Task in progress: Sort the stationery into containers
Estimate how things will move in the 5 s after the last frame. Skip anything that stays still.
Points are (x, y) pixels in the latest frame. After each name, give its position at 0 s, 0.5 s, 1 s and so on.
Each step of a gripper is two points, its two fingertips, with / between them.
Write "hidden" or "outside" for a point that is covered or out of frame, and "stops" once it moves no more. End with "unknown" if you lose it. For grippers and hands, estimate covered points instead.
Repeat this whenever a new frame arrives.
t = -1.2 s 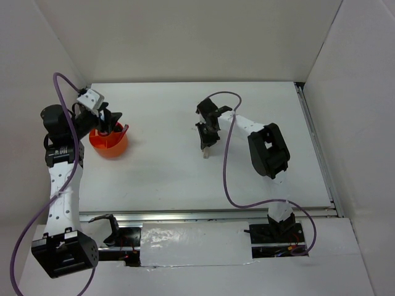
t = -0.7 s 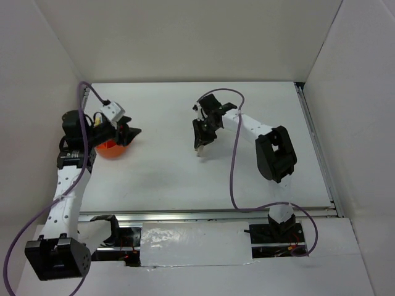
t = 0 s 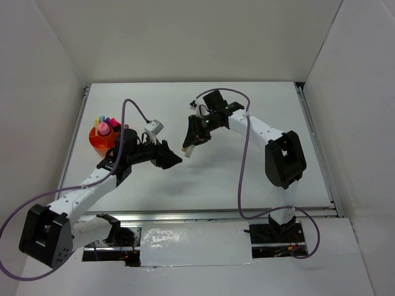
small white eraser: (189, 151) (186, 154) (185, 154) (184, 153) (181, 152) (159, 145) (116, 135) (89, 139) (93, 140) (95, 135) (96, 135)
robot's left gripper: (173, 153)/(182, 159) (173, 145)/(186, 155) (174, 146)/(187, 157) (178, 148)/(188, 157) (180, 151)/(184, 155) (170, 150)/(174, 153) (111, 136)/(117, 137) (83, 144)/(89, 144) (95, 144)/(100, 145) (94, 137)/(99, 138) (95, 136)/(99, 137)
robot's right gripper: (184, 147)/(186, 147) (181, 149)/(184, 150) (179, 151)/(181, 151) (177, 150)/(179, 151) (176, 150)/(179, 151) (178, 145)/(184, 147) (196, 134)/(202, 136) stops

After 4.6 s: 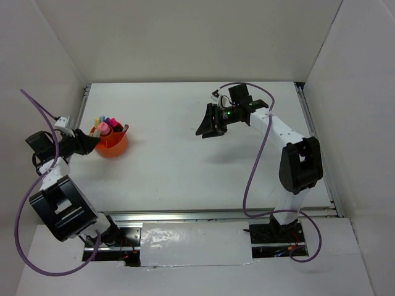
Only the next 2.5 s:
small white eraser: (96, 135) (96, 135) (96, 135) (99, 141) (101, 147) (101, 147)
robot's left gripper: (95, 137)/(99, 138) (94, 136)/(99, 137) (95, 137)/(100, 137) (94, 136)/(103, 138) (93, 135)/(102, 137) (71, 118)/(89, 122)
robot's right gripper: (196, 134)/(202, 137) (196, 134)/(202, 137) (196, 134)/(202, 137) (196, 134)/(202, 137) (196, 135)/(202, 137) (213, 128)/(229, 126)

